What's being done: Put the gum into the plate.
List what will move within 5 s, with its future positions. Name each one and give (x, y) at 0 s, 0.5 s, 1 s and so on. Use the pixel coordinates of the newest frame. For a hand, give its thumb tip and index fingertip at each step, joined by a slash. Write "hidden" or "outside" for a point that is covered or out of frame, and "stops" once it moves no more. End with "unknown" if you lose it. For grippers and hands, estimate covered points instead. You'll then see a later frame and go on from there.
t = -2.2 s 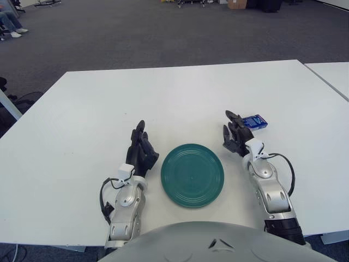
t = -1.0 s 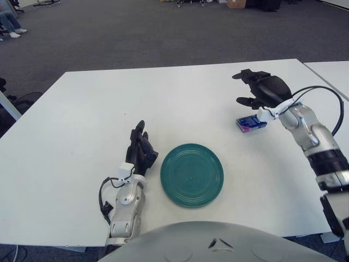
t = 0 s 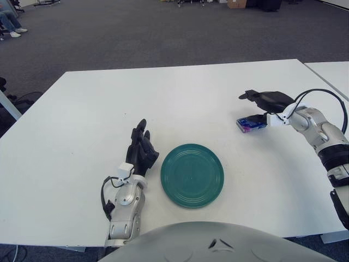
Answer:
right robot hand: (247, 118)/(239, 98) (248, 127)/(239, 106) (250, 137)/(239, 114) (250, 139)/(239, 116) (248, 135)/(239, 113) (247, 133)/(240, 112) (246, 130)/(240, 111) (247, 129)/(241, 111) (249, 129)/(243, 111) (251, 129)/(246, 111) (252, 128)/(249, 112)

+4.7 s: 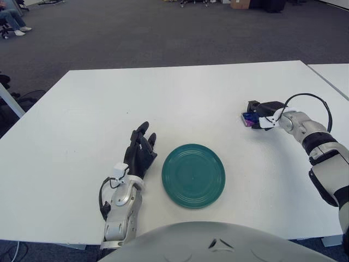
blue gum pack: (256, 118) (257, 119) (257, 119) (254, 106) (251, 96) (241, 96) (229, 101) (211, 117) (199, 135) (198, 146) (197, 157)
right robot hand: (252, 127)/(248, 111) (251, 128)/(250, 112) (251, 128)/(249, 111) (250, 116)/(246, 99) (247, 107)/(242, 89) (239, 108)/(233, 89) (227, 113)/(220, 94) (212, 130)/(201, 111) (202, 148)/(186, 130) (203, 158)/(185, 141) (204, 167)/(185, 153)

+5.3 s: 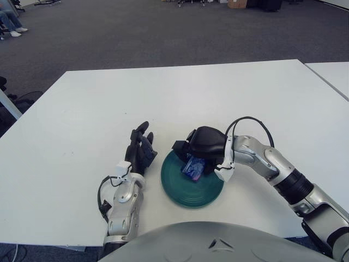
blue gum pack: (197, 163) (195, 167) (194, 169) stops
right robot hand: (205, 173)/(184, 160) (203, 176)/(183, 164) (202, 178)/(178, 165) (200, 177)/(172, 161) (197, 167)/(171, 142) (194, 157)/(169, 123) (200, 145)/(180, 110) (212, 131)/(201, 101) (224, 117)/(221, 91) (229, 117)/(229, 103) (229, 122)/(231, 110)

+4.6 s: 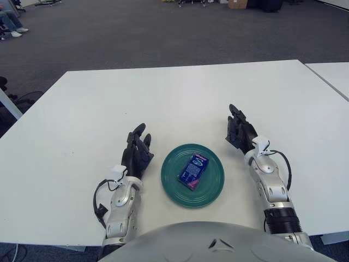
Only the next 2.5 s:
left robot hand: (149, 134)/(144, 124) (145, 134)/(142, 123) (143, 133)/(140, 123) (143, 131)/(140, 120) (143, 128)/(141, 116) (143, 126)/(141, 114)
right robot hand: (230, 116)/(230, 105) (229, 123)/(231, 112) (230, 124)/(231, 113) (231, 124)/(232, 113) (233, 123)/(235, 112) (234, 122)/(237, 111)

